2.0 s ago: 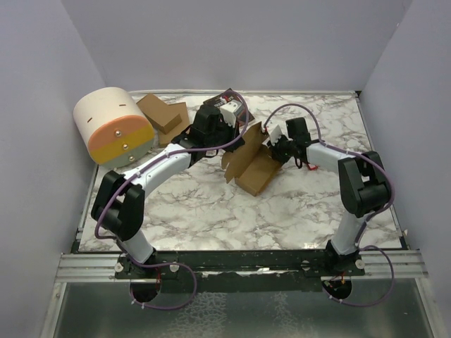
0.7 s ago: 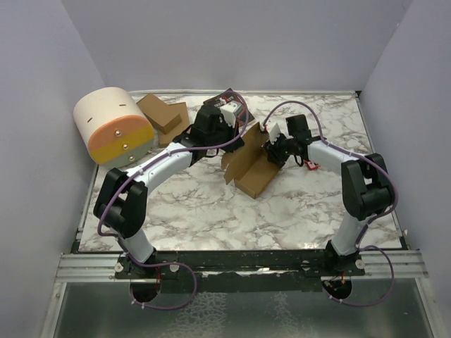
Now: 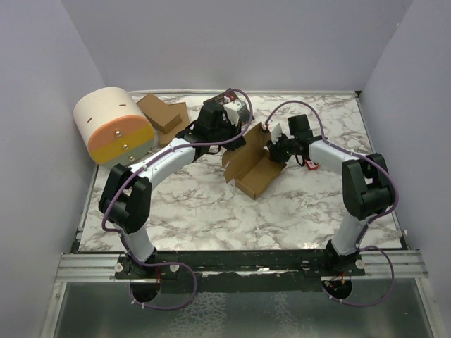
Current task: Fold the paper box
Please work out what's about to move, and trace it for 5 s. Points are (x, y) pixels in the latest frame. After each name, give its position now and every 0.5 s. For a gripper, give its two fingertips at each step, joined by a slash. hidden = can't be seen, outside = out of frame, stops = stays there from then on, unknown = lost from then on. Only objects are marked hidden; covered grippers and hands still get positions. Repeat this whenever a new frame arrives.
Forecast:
red and white toy ambulance: (311, 164) (311, 164) (311, 164) (311, 164) (311, 164) (311, 164) (305, 164) (290, 165) (274, 166) (262, 169) (257, 174)
robot's right gripper: (270, 159)/(272, 155) (269, 159)/(274, 153) (270, 159)/(275, 152) (275, 157)/(281, 148) (289, 156)/(294, 146) (304, 158)/(316, 149) (306, 165)/(316, 158) (308, 162)/(314, 158) (289, 149)/(292, 141) (261, 172)/(258, 163) (260, 179)/(255, 171)

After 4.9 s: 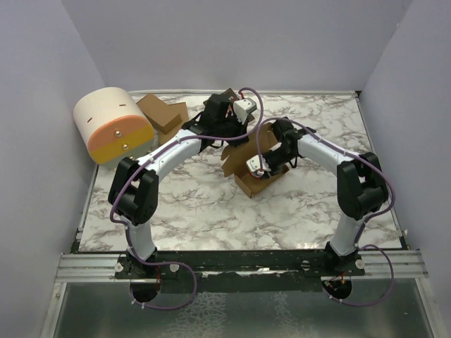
robot's left gripper: (248, 140)/(249, 140) (248, 140)/(249, 140) (248, 140)/(249, 140) (248, 140)/(249, 140) (248, 140)/(249, 140) (249, 140)/(249, 140) (253, 141)/(253, 141) (255, 140)/(255, 140) (256, 141)/(256, 141) (255, 138)/(256, 141) (218, 130)/(228, 140)
robot's right gripper: (260, 177)/(255, 170) (259, 181)/(254, 174) (262, 183)/(254, 174) (262, 181)/(253, 171) (273, 168)/(269, 154) (291, 149)/(296, 130) (290, 151)/(296, 129) (290, 151)/(294, 132) (286, 147)/(287, 142) (286, 147)/(286, 145) (286, 148)/(286, 147)

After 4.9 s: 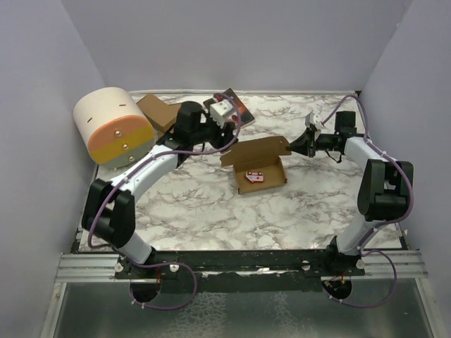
brown cardboard box: (257, 165) (257, 164) (257, 164) (259, 163) (257, 164) (257, 164) (257, 164) (259, 162) (256, 158) (255, 151) (255, 146)
red and white toy ambulance: (254, 177) (254, 177) (255, 176) (256, 175) (253, 174) (252, 174) (252, 174) (252, 172) (248, 170) (247, 168) (246, 167)
robot's left gripper: (230, 130)/(238, 139) (209, 153)/(220, 162) (221, 156)/(226, 160) (225, 156)/(228, 159) (218, 153)/(223, 157) (218, 155)/(224, 160) (223, 156)/(225, 157) (227, 157)/(228, 157) (230, 153)/(230, 153) (231, 146)/(231, 146) (232, 144)/(232, 144)
robot's right gripper: (286, 148)/(286, 147) (286, 147)/(286, 146) (286, 147)/(286, 146) (286, 146)/(286, 145) (286, 146)/(286, 145) (286, 147)/(286, 145) (286, 146)/(286, 145) (286, 146)/(287, 145) (284, 144)/(284, 143) (279, 135)/(280, 134) (276, 132)/(277, 131)

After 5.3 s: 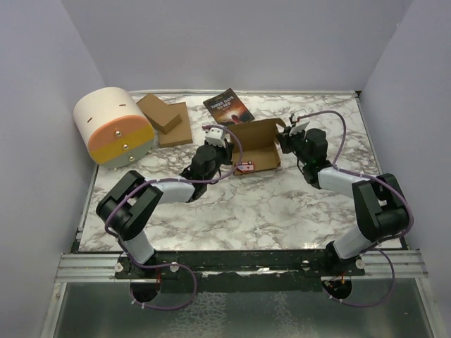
brown cardboard box: (255, 146) (254, 151) (254, 155) (254, 160) (254, 163) stops
robot's left gripper: (234, 144)/(234, 144) (232, 150)/(233, 150) (233, 155)/(233, 155) (233, 158)/(233, 158) (232, 161)/(232, 161) stops
robot's right gripper: (276, 134)/(277, 134) (275, 140)/(276, 140) (274, 145)/(275, 145) (274, 149)/(275, 149) (273, 155)/(275, 155) (273, 160)/(277, 159) (271, 157)/(282, 155) (278, 160)/(291, 153) (281, 173)/(285, 146) (261, 161)/(258, 141) (260, 153)/(260, 148)

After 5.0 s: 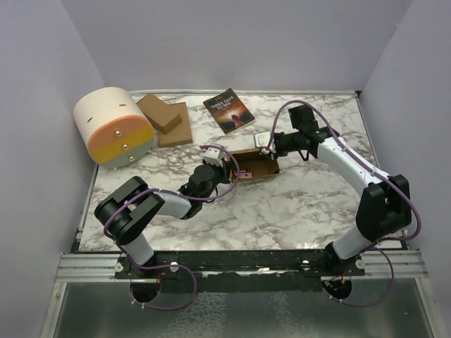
brown cardboard box: (254, 165) (254, 167) (254, 167) (254, 167) (254, 168) (254, 168) (254, 169) (254, 171) (256, 173) stops
robot's left gripper: (232, 163)/(232, 163) (231, 165)/(233, 166) (221, 175)/(227, 177) (224, 167)/(225, 167) (226, 171)/(226, 171) (235, 169)/(235, 169) (225, 177)/(225, 177) (213, 169)/(216, 169) (238, 166)/(241, 167) (243, 175)/(245, 176) (244, 175)/(245, 176)
robot's right gripper: (260, 154)/(260, 148) (262, 155)/(262, 152) (263, 162)/(263, 159) (265, 166)/(264, 163) (264, 163)/(264, 160) (264, 164)/(263, 161) (264, 167)/(264, 164) (266, 177)/(266, 174) (269, 186)/(266, 178) (269, 192)/(265, 180) (263, 174)/(263, 172)

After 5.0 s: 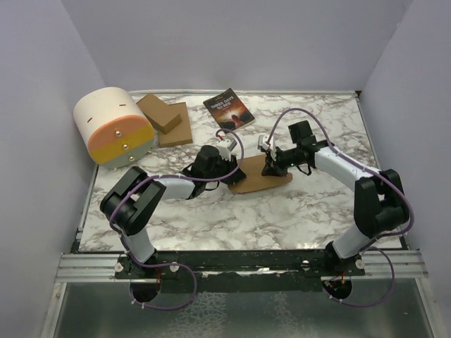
robot's left gripper: (244, 175)/(245, 176) (244, 174)/(246, 175) (240, 167)/(242, 168) (212, 170)/(226, 169) (221, 178)/(232, 174) (229, 178)/(240, 173) (231, 185)/(242, 178) (238, 182)/(246, 173) (240, 180)/(245, 174) (240, 181)/(244, 174) (239, 176)/(242, 169)
robot's right gripper: (262, 174)/(263, 172) (268, 173)/(269, 171) (280, 160)/(287, 152) (277, 165)/(281, 164) (282, 165)/(283, 166) (282, 165)/(283, 166) (283, 166)/(284, 166) (283, 166)/(284, 167) (283, 166)/(284, 167) (289, 159)/(292, 159) (288, 172)/(291, 145)

